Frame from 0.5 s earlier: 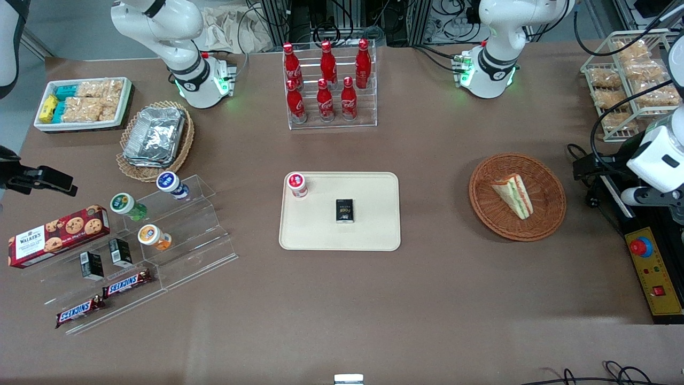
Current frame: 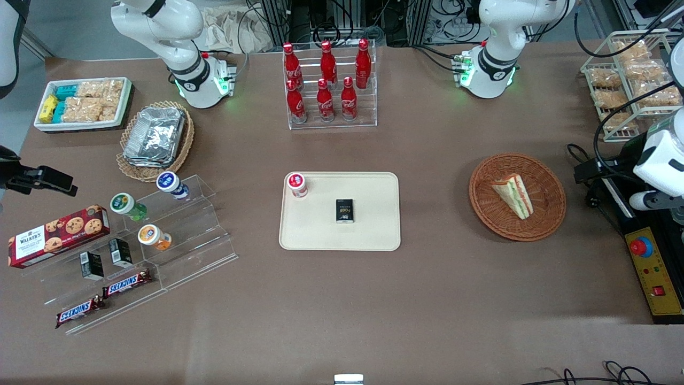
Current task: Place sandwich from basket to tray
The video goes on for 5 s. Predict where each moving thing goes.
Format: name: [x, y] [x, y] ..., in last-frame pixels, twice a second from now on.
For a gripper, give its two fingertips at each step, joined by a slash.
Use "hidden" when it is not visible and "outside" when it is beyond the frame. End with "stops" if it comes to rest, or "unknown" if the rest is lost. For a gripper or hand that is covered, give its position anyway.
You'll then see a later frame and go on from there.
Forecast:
wrapped triangular sandwich: [514, 196] [514, 196] [514, 196] [514, 196] [514, 196] [514, 196] [514, 196] [526, 191] [539, 185] [502, 192] [446, 202]
gripper: [576, 181]/[618, 176] [561, 186]/[594, 166] [541, 187]/[569, 169] [529, 188]/[555, 172] [513, 191]/[537, 176] [504, 193]/[527, 179] [503, 192]/[521, 182] [508, 190]/[516, 185] [529, 178]/[535, 176] [533, 163]/[542, 162] [444, 176]/[452, 177]

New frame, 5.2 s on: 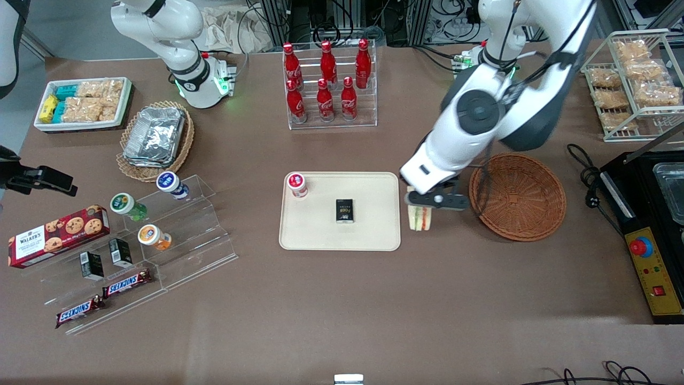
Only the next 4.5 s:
wrapped triangular sandwich: [419, 207] [407, 211] [396, 215] [392, 216] stops
gripper: [414, 190]/[422, 190] [391, 202]/[398, 203] [387, 204]/[393, 205] [384, 206]/[391, 206] [384, 207]/[389, 207] [375, 206]/[396, 206] [375, 207]/[404, 205] [404, 217]/[439, 212] [485, 215]/[528, 214] [541, 209]/[583, 210]

